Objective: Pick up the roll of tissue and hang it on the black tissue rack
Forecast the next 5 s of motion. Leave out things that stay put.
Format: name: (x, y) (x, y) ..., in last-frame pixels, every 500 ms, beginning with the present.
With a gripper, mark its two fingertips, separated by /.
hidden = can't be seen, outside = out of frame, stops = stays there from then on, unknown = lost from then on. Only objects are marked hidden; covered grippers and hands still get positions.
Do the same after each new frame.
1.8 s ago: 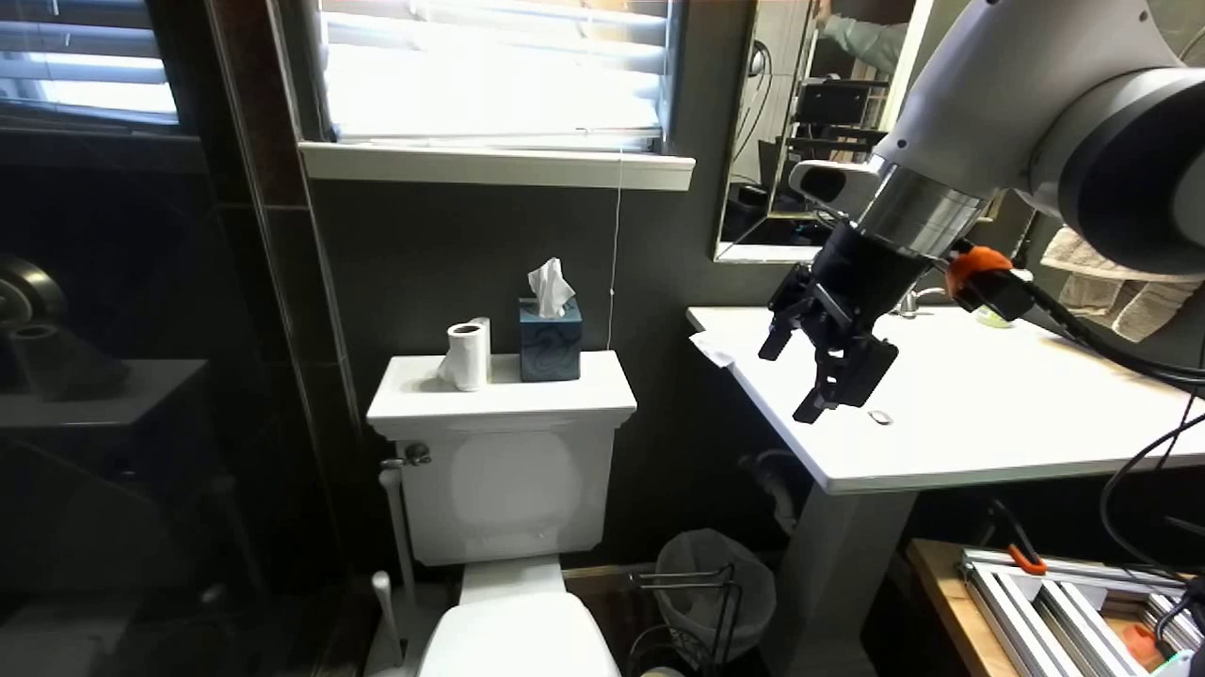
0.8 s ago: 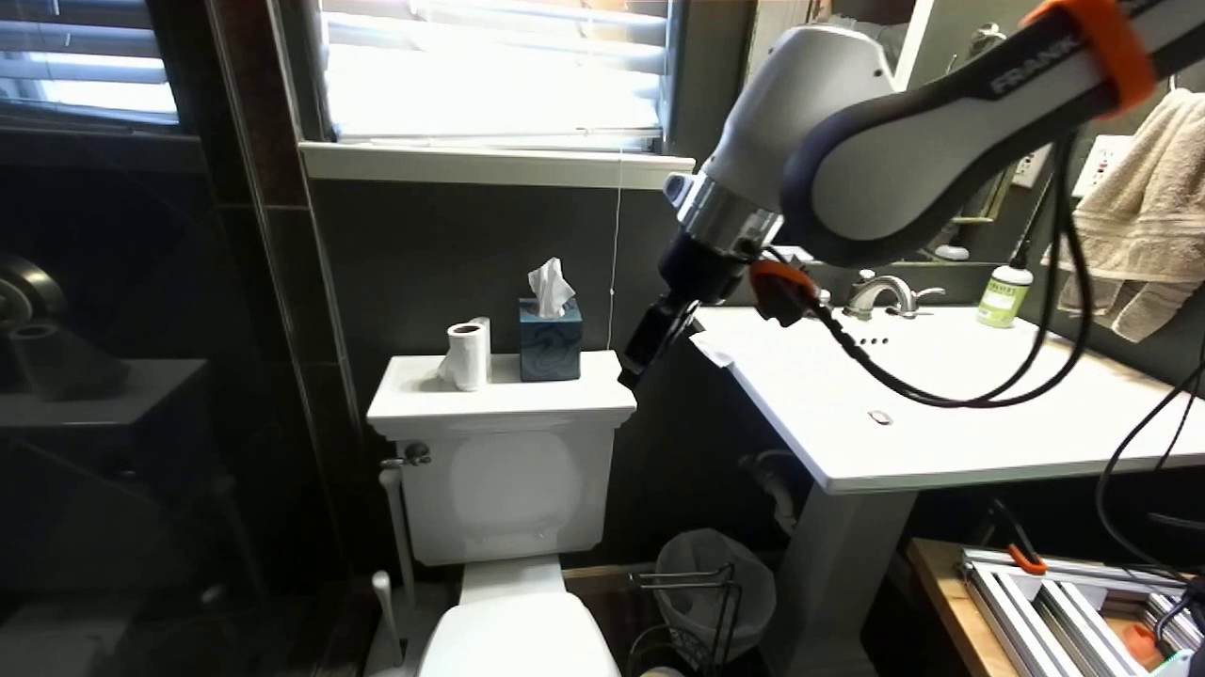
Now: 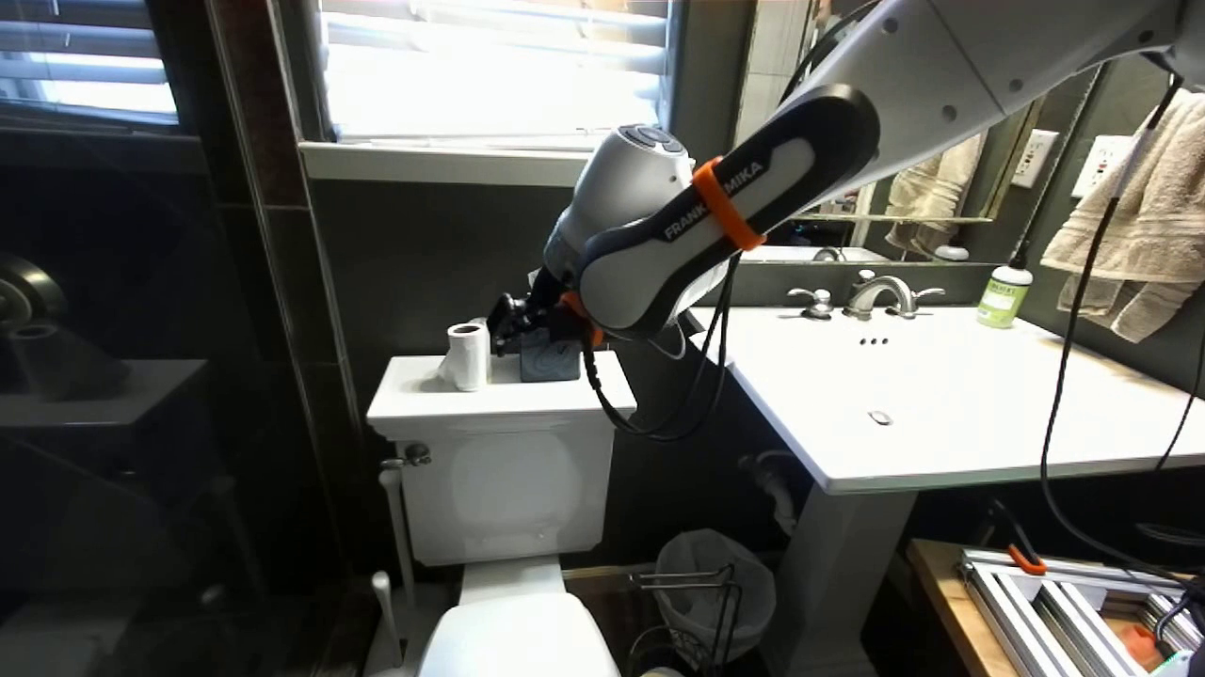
gripper: (557, 347)/(503, 350) (545, 331)/(490, 326) (541, 336)/(486, 331) (507, 346)/(454, 339) (505, 345)/(455, 340) (501, 332)/(451, 329) (492, 331)/(443, 334) (492, 339)/(443, 343) stops

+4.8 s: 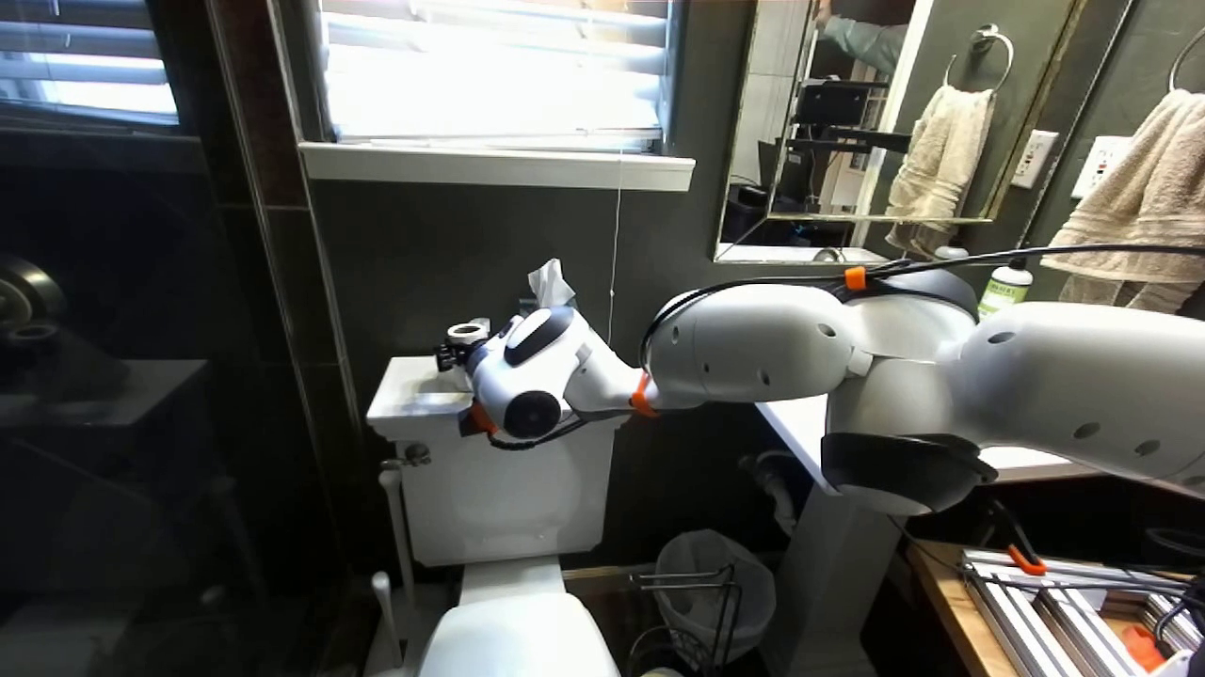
white toilet paper roll: (469, 355) (469, 355) (467, 355) (466, 355) (465, 354) (463, 355) (459, 352) (447, 348) (440, 367) (458, 390) (512, 406)
gripper: (487, 336)/(448, 343) (485, 340)/(450, 347) (484, 340)/(447, 346) (482, 340)/(447, 346) (479, 339)/(448, 344) (477, 341)/(444, 345) (472, 339)/(441, 340) (463, 330)/(431, 328) (448, 346)/(417, 346) (458, 368)/(432, 372) (511, 387)/(489, 396)

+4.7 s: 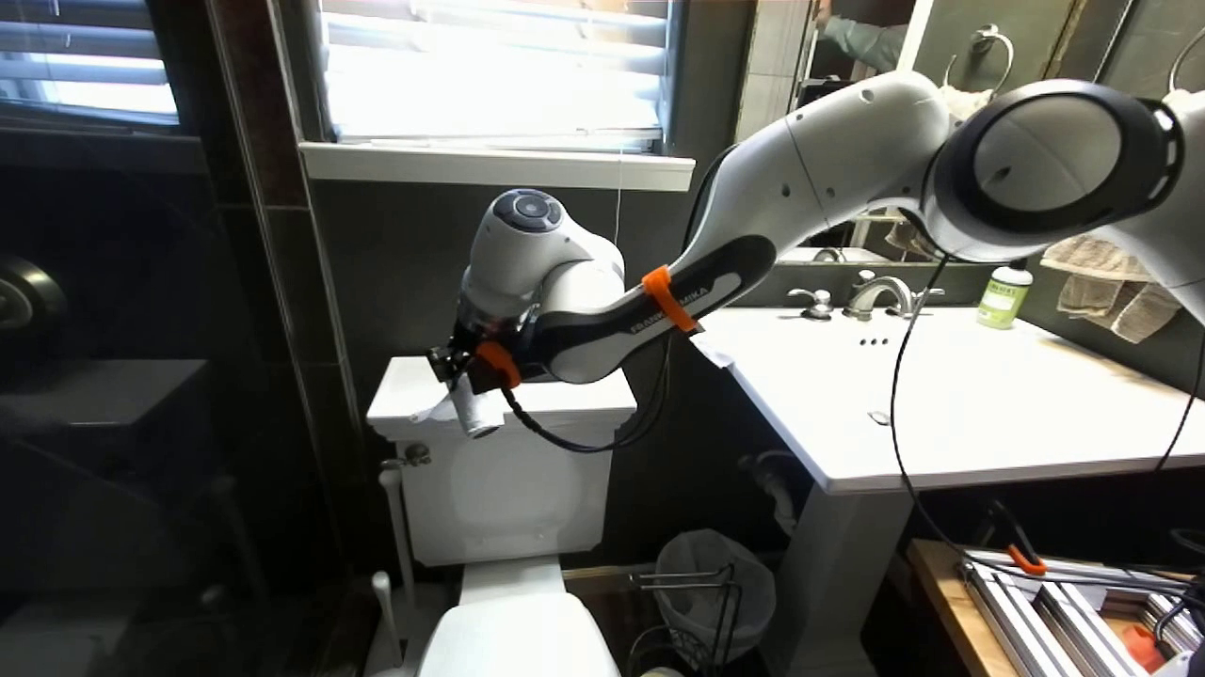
white toilet paper roll: (474, 401) (545, 411) (570, 405) (582, 401) (576, 447) (574, 511) (582, 559) (594, 581) (608, 587) (625, 590) (639, 590)
gripper: (476, 376)/(452, 383) (540, 389)/(522, 397) (567, 384)/(560, 390) (570, 383)/(561, 389) (558, 420)/(551, 429) (556, 483)/(550, 494) (566, 525)/(561, 536) (578, 551)/(573, 563) (582, 551)/(579, 562) (593, 559)/(590, 570) (610, 568)/(609, 580)

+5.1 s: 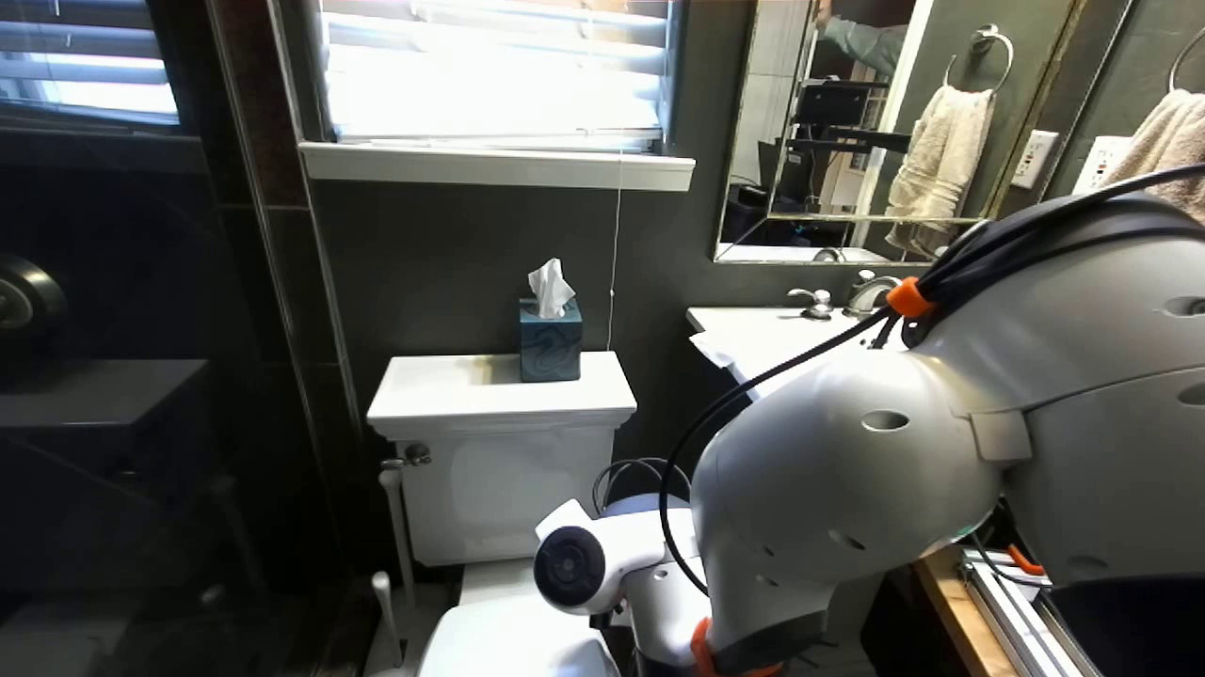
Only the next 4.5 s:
white toilet paper roll: (642, 590) hidden hidden hidden (666, 592) (669, 592) (673, 591) stops
gripper: (611, 569)/(610, 581) (622, 563)/(621, 579) (632, 560)/(631, 600) (638, 571)/(639, 597) (649, 566)/(651, 599) (663, 564)/(669, 603) (677, 569)/(687, 605) (656, 531)/(666, 587) (658, 500)/(666, 560) (664, 431)/(679, 476)

